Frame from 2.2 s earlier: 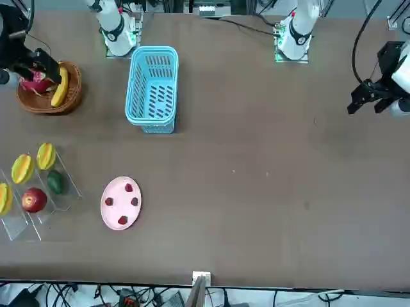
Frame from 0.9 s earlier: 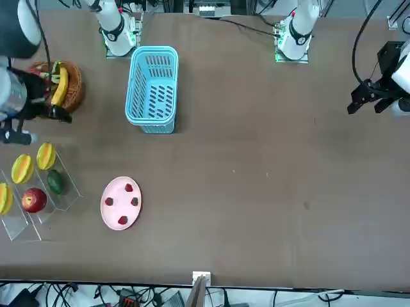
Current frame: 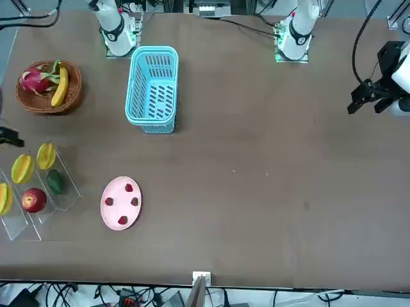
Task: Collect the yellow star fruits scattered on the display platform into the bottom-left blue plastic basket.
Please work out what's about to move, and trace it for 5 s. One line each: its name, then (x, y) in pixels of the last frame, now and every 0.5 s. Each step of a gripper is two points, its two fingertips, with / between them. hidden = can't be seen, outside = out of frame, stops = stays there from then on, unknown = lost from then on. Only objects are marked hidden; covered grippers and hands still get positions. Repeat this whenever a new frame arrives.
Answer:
yellow star fruit: (3, 199) (3, 199) (3, 199) (3, 199) (3, 199) (3, 199) (2, 200) (2, 201) (6, 192) (24, 172) (72, 138)
left gripper: (23, 145)/(14, 141) outside outside outside (12, 191)/(1, 192) (9, 193)/(1, 196) (5, 196)/(1, 200) (4, 198)/(0, 201) (8, 190)/(3, 193) (25, 171)/(20, 173) (73, 137)/(69, 139)

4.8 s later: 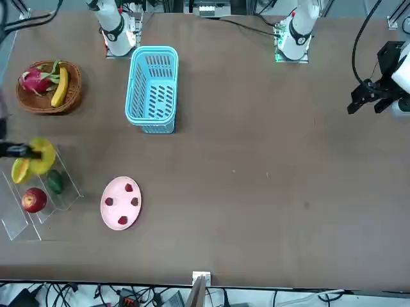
yellow star fruit: (41, 156) (102, 120) (135, 94) (147, 86) (150, 96) (160, 97) stops
left gripper: (41, 155)/(37, 157) (106, 118)/(101, 120) (141, 88)/(136, 91) (154, 80)/(147, 84) (154, 79)/(142, 81) (112, 100)/(98, 94) (73, 128)/(61, 124) (33, 156)/(24, 154) (10, 166)/(2, 165) (12, 160)/(4, 162) (19, 163)/(12, 166)

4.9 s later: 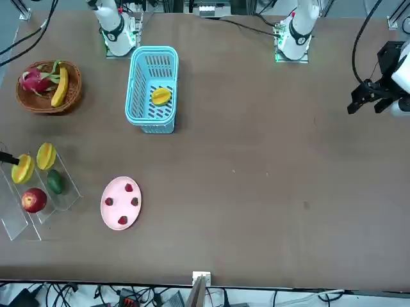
yellow star fruit: (161, 97) (161, 97) (161, 97) (161, 97) (161, 97) (161, 97) (161, 97) (161, 96) (161, 96) (158, 88) (159, 87)
yellow star fruit: (22, 169) (22, 169) (22, 169) (22, 170) (24, 171) (26, 159) (69, 141) (106, 124) (136, 108) (163, 113) (164, 110)
left gripper: (19, 162)/(12, 166) (21, 164)/(15, 167) (24, 166)/(18, 168) (25, 168)/(19, 170) (26, 169)/(21, 171) (28, 158)/(23, 160) (70, 141)/(66, 142) (107, 115)/(100, 117) (138, 87)/(128, 90) (154, 73)/(142, 76) (104, 103)/(90, 100)

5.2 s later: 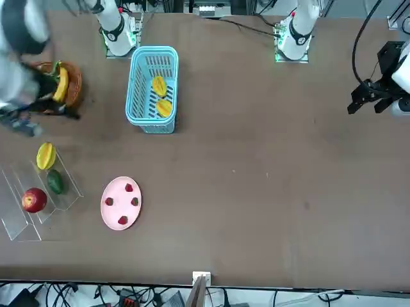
yellow star fruit: (46, 156) (46, 156) (46, 156) (46, 156) (46, 156) (46, 157) (44, 156) (42, 155) (77, 131) (113, 107) (141, 91)
left gripper: (79, 118)/(64, 111) (39, 149)/(31, 147) (39, 146)/(29, 145) (44, 145)/(34, 145) (46, 146)/(37, 148) (48, 148)/(41, 150) (47, 149)/(41, 151) (43, 148)/(38, 150) (81, 122)/(75, 124) (119, 95)/(112, 99) (148, 75)/(139, 78)

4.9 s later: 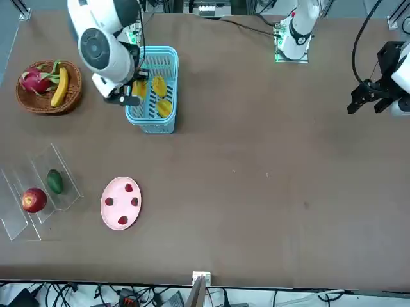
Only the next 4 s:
yellow star fruit: (139, 88) (148, 98) (152, 100) stops
left gripper: (147, 75)/(140, 79) (150, 73)/(138, 76) (126, 85)/(111, 78) (56, 79)/(29, 76) (39, 63)/(9, 62) (51, 68)/(20, 68) (54, 76)/(24, 75) (61, 75)/(33, 75) (57, 78)/(28, 77)

